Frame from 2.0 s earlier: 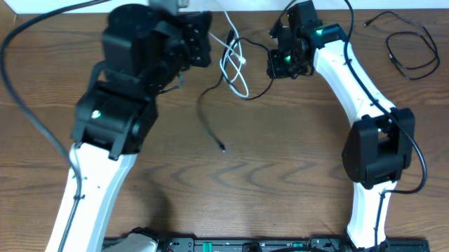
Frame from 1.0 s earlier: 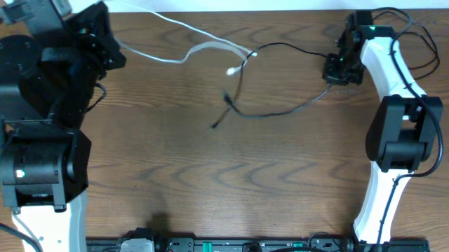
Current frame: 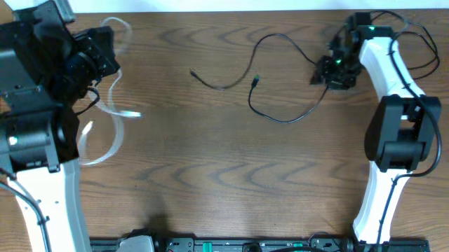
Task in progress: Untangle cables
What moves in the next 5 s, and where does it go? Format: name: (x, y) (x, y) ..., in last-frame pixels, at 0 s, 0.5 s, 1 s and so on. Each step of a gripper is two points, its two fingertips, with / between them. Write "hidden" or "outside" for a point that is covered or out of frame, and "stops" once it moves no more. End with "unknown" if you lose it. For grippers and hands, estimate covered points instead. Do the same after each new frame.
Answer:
white cable: (107, 105) (187, 77) (207, 88) (216, 105) (221, 111) (229, 103) (260, 104) (337, 105) (414, 105) (440, 107) (434, 110)
robot's left gripper: (111, 31)/(113, 31) (158, 41)/(159, 41) (195, 48)/(197, 48) (224, 68)/(225, 68) (228, 66)/(229, 67) (236, 73)/(237, 73) (230, 72)/(242, 73) (228, 71)/(240, 72) (227, 71)/(239, 72) (227, 71)/(239, 72) (219, 70)/(234, 71)
robot's right gripper: (311, 83)/(326, 87) (291, 54)/(318, 50) (237, 71)/(250, 47) (223, 78)/(226, 50) (224, 72)/(224, 62) (225, 64)/(225, 64) (272, 27)/(272, 27) outside outside outside (407, 38)/(431, 59)

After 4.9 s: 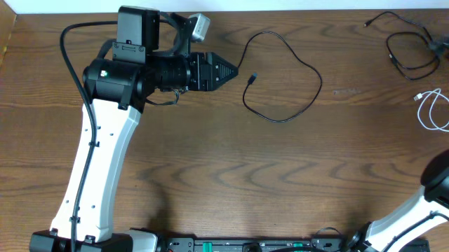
black cable: (265, 78) (265, 78) (265, 78) (266, 74) (332, 67) (427, 66) (420, 89) (425, 109) (426, 122) (420, 126) (414, 131)
robot's left gripper: (223, 70)/(236, 71) (209, 79)/(225, 78) (207, 79)/(223, 78) (207, 79)/(223, 79) (207, 79)/(223, 79) (207, 79)/(223, 79) (207, 79)/(223, 79) (207, 78)/(223, 77) (207, 77)/(223, 77) (206, 77)/(223, 77) (189, 73)/(218, 73)
robot's right gripper: (430, 42)/outside (338, 44)/(361, 54) (311, 67)/(319, 73) (297, 72)/(297, 72) (354, 5)/(354, 5) outside outside outside outside outside (407, 36)/(436, 51)

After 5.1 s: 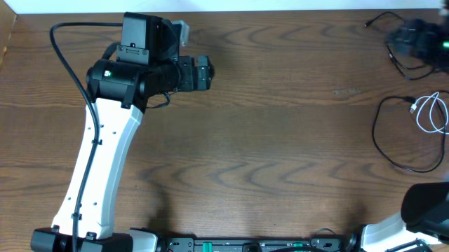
robot's left gripper: (178, 72)/(213, 72) (151, 69)/(190, 68) (150, 69)/(189, 68) (150, 69)/(189, 68) (150, 69)/(189, 68) (150, 69)/(189, 68) (150, 70)/(189, 68) (150, 70)/(189, 68) (144, 71)/(183, 70) (127, 80)/(169, 77) (121, 121)/(159, 117)
robot's right gripper: (387, 36)/(418, 47) (339, 51)/(384, 42) (347, 82)/(397, 69) (353, 68)/(407, 52) (356, 116)/(411, 106) (339, 136)/(385, 129) (328, 145)/(368, 136) stops

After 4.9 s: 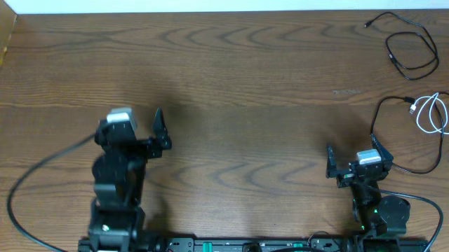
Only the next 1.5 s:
robot's left gripper: (121, 115)/(160, 111) (125, 141)/(161, 136) (126, 145)/(162, 141) (126, 145)/(162, 141)

